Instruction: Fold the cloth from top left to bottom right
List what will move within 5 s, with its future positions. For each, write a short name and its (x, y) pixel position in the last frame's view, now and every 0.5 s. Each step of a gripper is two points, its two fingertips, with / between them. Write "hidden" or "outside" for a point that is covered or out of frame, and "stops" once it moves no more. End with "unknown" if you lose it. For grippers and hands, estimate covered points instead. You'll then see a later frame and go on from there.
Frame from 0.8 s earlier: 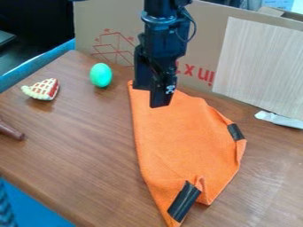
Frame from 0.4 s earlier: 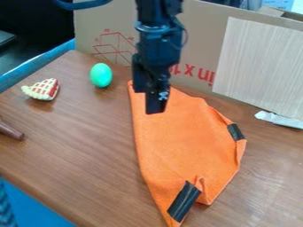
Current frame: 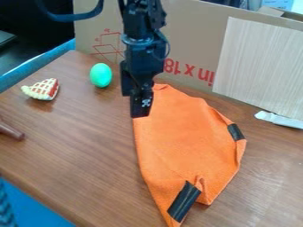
orange cloth with black tape: (183, 145) (183, 145) (183, 145) (183, 145) (183, 145) (183, 145) (183, 145) (183, 145) (187, 148) (193, 154) (196, 163)
black robot gripper: (140, 115)/(128, 94) (136, 102)/(132, 83) (139, 90)/(139, 74) (143, 88)/(143, 72) (146, 87)/(146, 71) (148, 88)/(147, 73) (148, 91)/(147, 79) (147, 93)/(147, 86) (151, 90)/(150, 86) (166, 100)/(165, 96) (176, 126)/(176, 120)

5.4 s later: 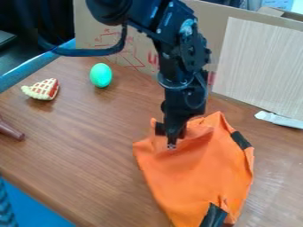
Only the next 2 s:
orange cloth with black tape: (197, 169) (199, 175) (200, 177) (201, 179) (201, 181)
black robot gripper: (171, 147)/(174, 141) (176, 172)/(179, 165) (195, 191)/(198, 184) (205, 218)/(207, 210) outside

